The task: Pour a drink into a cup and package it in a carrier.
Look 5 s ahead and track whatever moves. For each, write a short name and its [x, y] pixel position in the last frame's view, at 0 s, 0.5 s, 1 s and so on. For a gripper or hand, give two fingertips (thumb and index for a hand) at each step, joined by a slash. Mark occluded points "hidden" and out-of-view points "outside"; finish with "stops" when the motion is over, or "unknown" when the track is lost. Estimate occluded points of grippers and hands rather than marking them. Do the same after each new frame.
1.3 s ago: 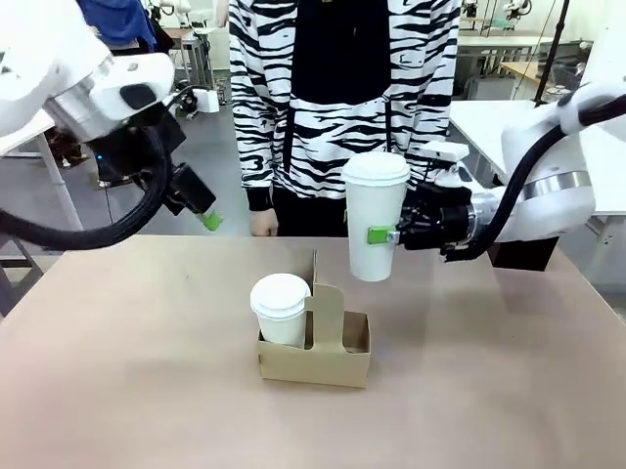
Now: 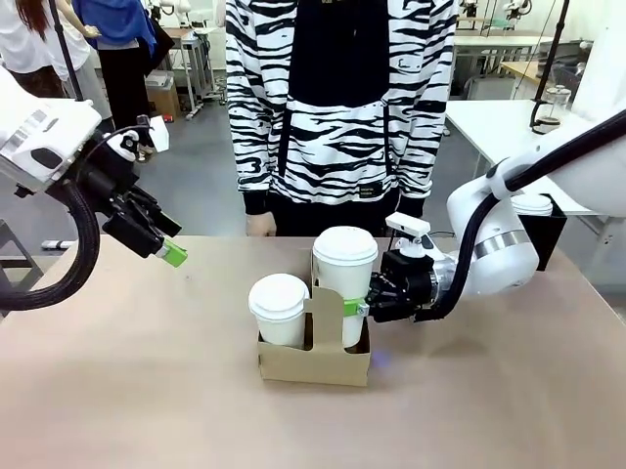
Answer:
white lidded paper cup: [343, 286] [345, 299] [346, 308] [348, 317] stops
hand on the left: [273, 237]/[266, 246] [273, 237]/[266, 246] [272, 237]/[265, 246] [271, 237]/[264, 245] [272, 237]/[265, 245] [272, 237]/[265, 245] [275, 234]/[269, 242] [288, 219]/[282, 228] [301, 204]/[294, 213] [313, 218]/[299, 229] [325, 258]/[312, 269]
hand on the right: [396, 234]/[401, 241] [396, 234]/[401, 241] [393, 231]/[397, 239] [388, 231]/[393, 238] [387, 231]/[392, 238] [386, 231]/[392, 237] [386, 232]/[392, 237] [390, 233]/[395, 238] [393, 234]/[399, 240] [401, 234]/[407, 239] [401, 221]/[406, 229]
robot's right gripper: [317, 287]/[339, 307] [319, 301]/[343, 324] [321, 311]/[347, 335] [326, 307]/[357, 334] [359, 283]/[387, 310] [437, 256]/[445, 273] [539, 244]/[522, 255] [547, 237]/[527, 248] stops

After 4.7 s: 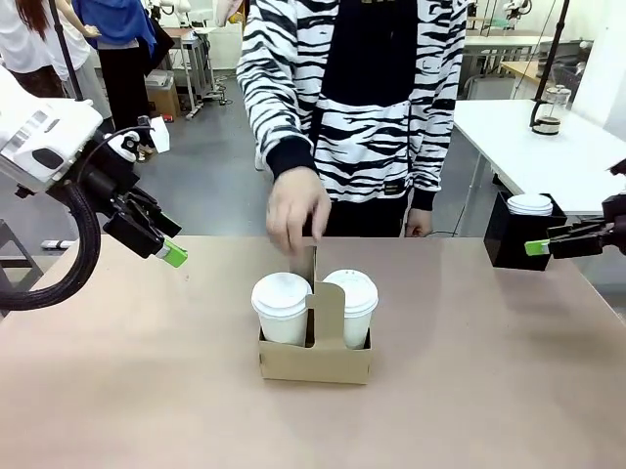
white lidded paper cup: [348, 317] [354, 313] [395, 230] [423, 162] [460, 126] [498, 117] [536, 117] [552, 117] stops
white lidded paper cup: [285, 318] [291, 314] [358, 243] [413, 178] [467, 137] [507, 120] hidden hidden hidden hidden hidden
brown cardboard cup carrier: [315, 334] [321, 329] [376, 250] [418, 184] [462, 143] [510, 127] [550, 123] [563, 119] stops
hand on the left: [317, 241]/[296, 253] [331, 270]/[322, 280] [390, 183]/[385, 192] [433, 128]/[427, 137] [479, 97]/[472, 104] [529, 85]/[525, 92] [574, 84]/[577, 89] [590, 84]/[594, 89] [587, 81]/[592, 82] [429, 177]/[438, 181] [438, 183]/[448, 187]
hand on the right: [407, 234]/[414, 237] [397, 212]/[400, 223] outside [359, 182]/[360, 188] outside outside outside outside outside outside outside

